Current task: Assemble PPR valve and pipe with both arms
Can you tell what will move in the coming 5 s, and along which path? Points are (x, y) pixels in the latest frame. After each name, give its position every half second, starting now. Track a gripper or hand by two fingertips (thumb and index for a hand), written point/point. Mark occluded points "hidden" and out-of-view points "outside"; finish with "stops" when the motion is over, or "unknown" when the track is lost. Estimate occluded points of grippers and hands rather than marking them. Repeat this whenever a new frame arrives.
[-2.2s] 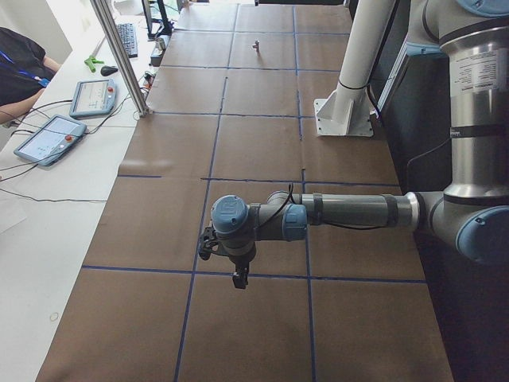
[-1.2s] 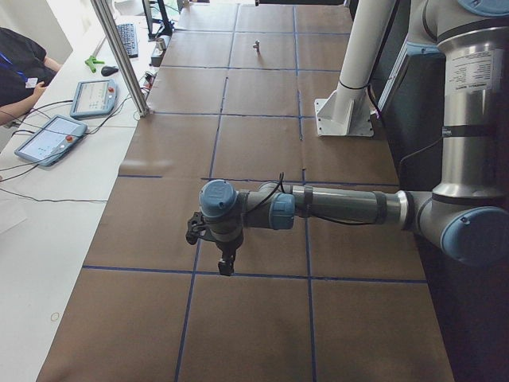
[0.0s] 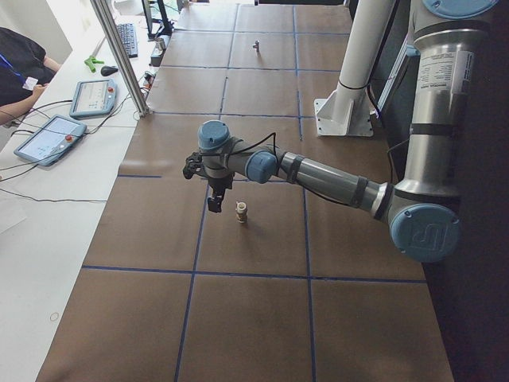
white and brass PPR valve: (242, 213) (242, 213) (242, 213) (242, 213) (242, 213) (242, 213) (238, 196) (235, 180) (232, 163) (240, 133) (247, 110)
hand on the left: (37, 86)/(44, 85) (37, 84)/(44, 84) (37, 83)/(45, 82) (37, 82)/(45, 81) (37, 79)/(44, 79) (36, 70)/(43, 73) (38, 75)/(44, 77) (39, 81)/(45, 80) (41, 86)/(45, 84) (30, 75)/(35, 76) (21, 66)/(27, 70)
robot's left gripper: (219, 212)/(229, 191) (235, 211)/(241, 191) (239, 215)/(244, 195) (240, 218)/(245, 198) (239, 217)/(244, 197) (240, 215)/(244, 201) (241, 211)/(243, 204) (235, 196)/(237, 188) (231, 166)/(232, 159) (243, 128)/(244, 122) (248, 106)/(248, 101)

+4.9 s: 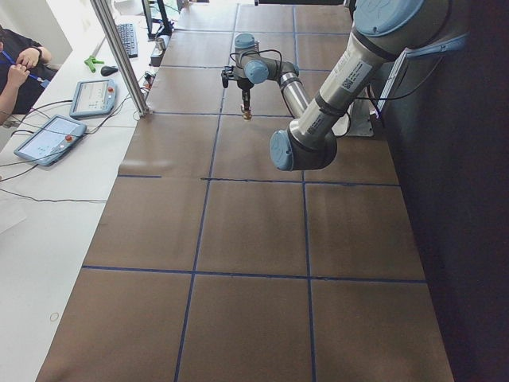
hand on the left: (21, 66)/(27, 70) outside outside outside outside (4, 26)/(8, 31) (3, 25)/(8, 29) (2, 23)/(7, 27) (14, 32)/(21, 36) (27, 51)/(35, 58) (38, 71)/(44, 79)
hand on the right: (18, 60)/(23, 65) outside outside outside outside (1, 21)/(2, 25) (1, 23)/(2, 23) (2, 25)/(1, 21) (9, 37)/(5, 34) (21, 52)/(21, 52) (35, 66)/(39, 70)
robot's left gripper: (247, 110)/(247, 105) (251, 103)/(250, 98) (251, 104)/(251, 99) (251, 105)/(250, 100) (251, 105)/(251, 101) (251, 106)/(251, 101) (250, 107)/(249, 96) (250, 108)/(250, 96) (240, 139)/(246, 126) (225, 195)/(235, 177) (236, 257)/(242, 230)

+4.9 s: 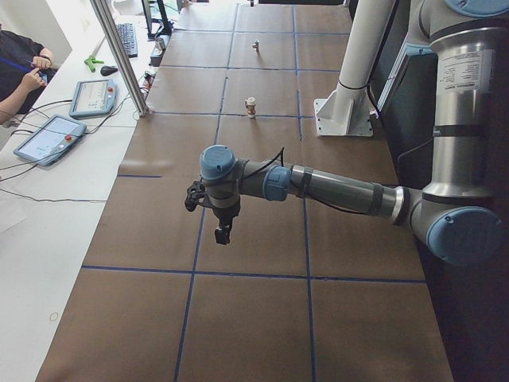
small metal pipe fitting: (256, 46) (256, 46) (256, 46) (256, 46) (256, 46) (256, 46) (256, 45) (253, 51) (249, 60) (244, 69) (246, 77)
hand on the left: (37, 69)/(44, 79) (39, 75)/(45, 79) (41, 81)/(46, 80) (43, 84)/(47, 82) stops
hand on the right: (33, 64)/(37, 68) (40, 69)/(43, 73) (47, 74)/(50, 77) outside outside outside outside outside outside outside outside
robot's left gripper: (228, 243)/(236, 218) (250, 274)/(254, 246) (249, 272)/(254, 245) stops
robot's right gripper: (253, 10)/(250, 4) (250, 18)/(249, 12) (251, 35)/(250, 29) (256, 44)/(255, 37) (259, 48)/(258, 41) (259, 49)/(258, 43) (259, 49)/(258, 46) (252, 49)/(252, 47) (243, 59)/(243, 57) (244, 71)/(246, 68) (247, 84)/(250, 82)

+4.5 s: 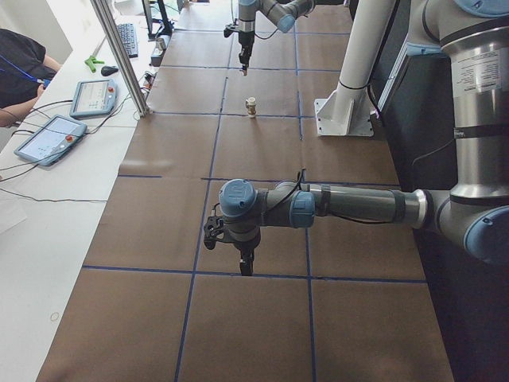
small metal pipe fitting: (244, 70) (246, 78) (248, 86) (250, 90) (251, 92) (252, 93) stops
robot's right gripper: (244, 72)/(246, 69) (247, 85)/(250, 83) (248, 90)/(250, 88) (250, 90)/(251, 87) (252, 92)/(251, 89) (254, 95)/(253, 91) (253, 95)/(253, 92) (253, 96)/(252, 92) (253, 96)/(252, 93) stops

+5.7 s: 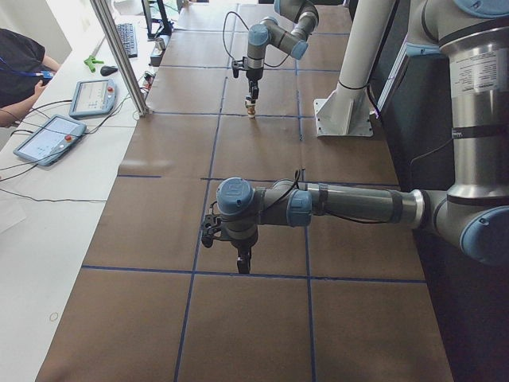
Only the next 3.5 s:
robot's left gripper: (247, 269)/(250, 241) (247, 269)/(250, 241) (247, 269)/(250, 242) (250, 273)/(252, 245) (254, 276)/(255, 248) stops
robot's right gripper: (253, 104)/(251, 95) (245, 96)/(244, 85) (228, 74)/(227, 65) (222, 50)/(219, 43) (233, 25)/(228, 19) (252, 4)/outside (258, 1)/outside (259, 5)/(256, 0)

